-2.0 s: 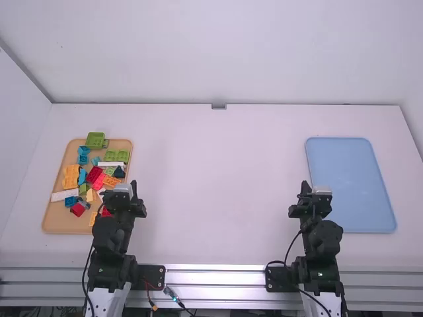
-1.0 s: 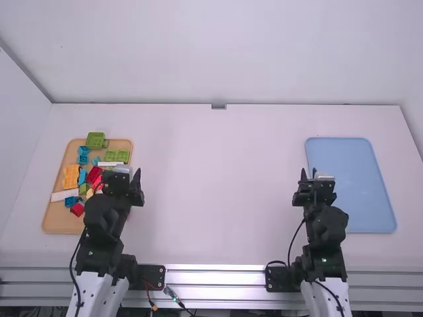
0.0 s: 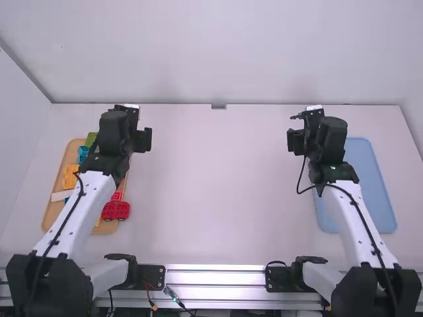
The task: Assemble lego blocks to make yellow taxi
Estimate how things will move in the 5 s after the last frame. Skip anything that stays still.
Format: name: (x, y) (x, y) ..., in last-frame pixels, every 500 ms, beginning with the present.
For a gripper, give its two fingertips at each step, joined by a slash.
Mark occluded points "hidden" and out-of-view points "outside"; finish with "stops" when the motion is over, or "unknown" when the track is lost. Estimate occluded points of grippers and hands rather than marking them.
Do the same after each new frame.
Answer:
yellow wheeled lego car base: (71, 176) (71, 176) (71, 176) (71, 176) (71, 176) (71, 176) (71, 176) (70, 176) (75, 167) (86, 148) (97, 129)
robot's left gripper: (121, 127)/(147, 130) (84, 123)/(116, 125) (53, 149)/(84, 152) (46, 176)/(69, 175) (53, 178)/(75, 178) (58, 180)/(78, 178) (64, 182)/(76, 181) (62, 182)/(78, 180) (63, 181)/(79, 180) (61, 181)/(74, 179) (73, 143)/(88, 143)
robot's right gripper: (291, 129)/(317, 124) (286, 119)/(316, 112) (287, 116)/(316, 108) stops

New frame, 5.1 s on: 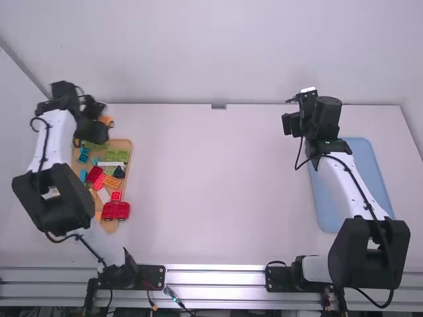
yellow wheeled lego car base: (100, 125) (190, 157) (211, 170) (215, 178) (217, 183) stops
robot's left gripper: (95, 133)/(109, 138) (189, 151)/(193, 164) (208, 175)/(208, 188) (210, 175)/(210, 199) (198, 143)/(207, 166) (114, 114)/(140, 122) (71, 159)/(99, 152) (80, 181)/(108, 174) (77, 203)/(103, 197) (78, 201)/(96, 195) (84, 202)/(97, 197)
robot's right gripper: (287, 114)/(316, 106) (286, 115)/(316, 107) (286, 115)/(316, 106) (287, 113)/(317, 107) (287, 113)/(317, 107) (287, 108)/(318, 101) (288, 101)/(319, 94) (288, 100)/(319, 93) (286, 99)/(317, 91) (279, 99)/(309, 90) (279, 99)/(310, 91)

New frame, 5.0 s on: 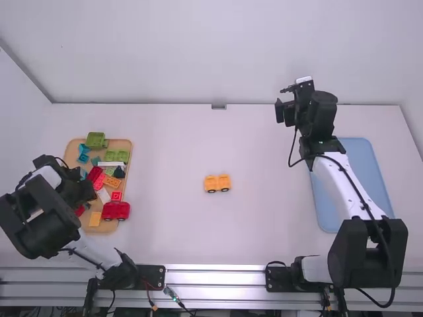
robot's left gripper: (84, 202)/(97, 197) (87, 204)/(99, 199) (89, 204)/(99, 200) (89, 202)/(98, 199) (91, 201)/(95, 199) (86, 190)/(91, 188) (152, 132)/(157, 135) (191, 137)/(194, 141) (204, 138)/(207, 142) (208, 138)/(211, 143) (207, 137)/(211, 143)
robot's right gripper: (279, 99)/(310, 91) (279, 99)/(309, 91) (279, 99)/(309, 91) (279, 100)/(309, 92) (278, 100)/(309, 92) (268, 99)/(296, 90) (244, 107)/(263, 100) (223, 128)/(229, 119) (214, 135)/(220, 130) (209, 140)/(213, 136) (210, 139)/(212, 137)

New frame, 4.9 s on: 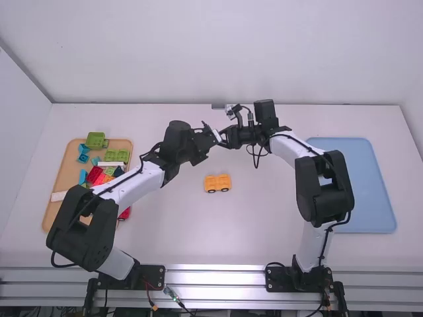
yellow curved lego brick: hidden hidden (219, 136) (217, 151) (217, 149) (216, 148) (217, 148) (220, 149) (223, 150) (231, 160) (241, 172)
robot's left gripper: (208, 138)/(211, 142) (201, 131)/(217, 153) (199, 129)/(212, 152) (208, 140)/(210, 164) (218, 143)/(217, 165) (215, 145)/(216, 160) (215, 148)/(216, 154) (211, 151)/(212, 157) (220, 150)/(221, 157) (240, 161)/(240, 168) (245, 176)/(246, 183)
robot's right gripper: (210, 139)/(213, 137) (211, 135)/(214, 133) (220, 136)/(223, 133) (220, 154)/(219, 147) (218, 152)/(217, 145) (218, 152)/(217, 145) (218, 152)/(217, 145) (224, 157)/(223, 134) (252, 134)/(270, 118) (275, 148)/(303, 136) (281, 160)/(312, 150)

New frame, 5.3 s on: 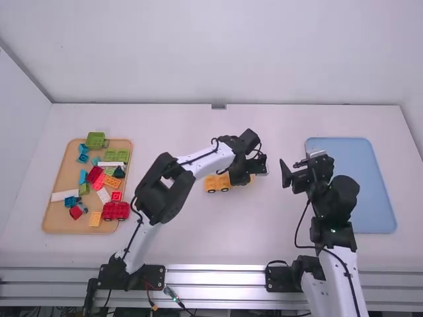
robot's left gripper: (243, 177)/(244, 183) (244, 176)/(245, 182) (242, 168)/(245, 191) (229, 159)/(231, 182) (217, 161)/(214, 184) (209, 164)/(205, 189) (210, 163)/(211, 187) (207, 164)/(212, 184) (212, 174)/(214, 197) stops
robot's right gripper: (281, 159)/(311, 150) (279, 156)/(308, 146) (279, 156)/(308, 146) (276, 152)/(305, 140) (258, 152)/(274, 132) (255, 151)/(268, 135) (251, 178)/(258, 155) (242, 191)/(241, 167) (247, 188)/(245, 165) (245, 192)/(242, 169) (245, 185)/(244, 175)

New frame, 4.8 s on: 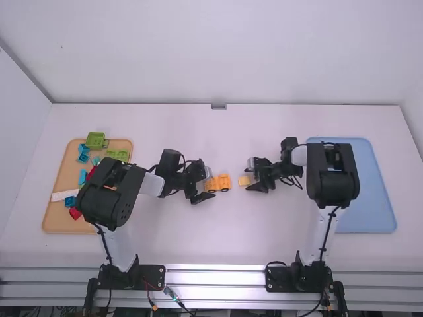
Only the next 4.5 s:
yellow curved lego brick: (245, 181) (244, 180) (244, 176) (242, 175) (240, 172) (235, 171) (228, 173) (228, 167) (229, 171) (227, 182)
robot's left gripper: (210, 172)/(215, 195) (210, 172)/(215, 195) (212, 173)/(215, 194) (216, 179)/(217, 196) (218, 178)/(219, 193) (218, 179)/(219, 193) (218, 179)/(218, 194) (218, 179)/(219, 193) (218, 180)/(218, 194) (219, 183)/(217, 198)
robot's right gripper: (246, 188)/(245, 172) (242, 184)/(242, 178) (243, 180)/(242, 174) (241, 178)/(240, 172) (239, 177)/(238, 171) (232, 177)/(231, 171) (229, 176)/(228, 170) (228, 173)/(227, 167) (226, 174)/(226, 167) (224, 184)/(224, 178)

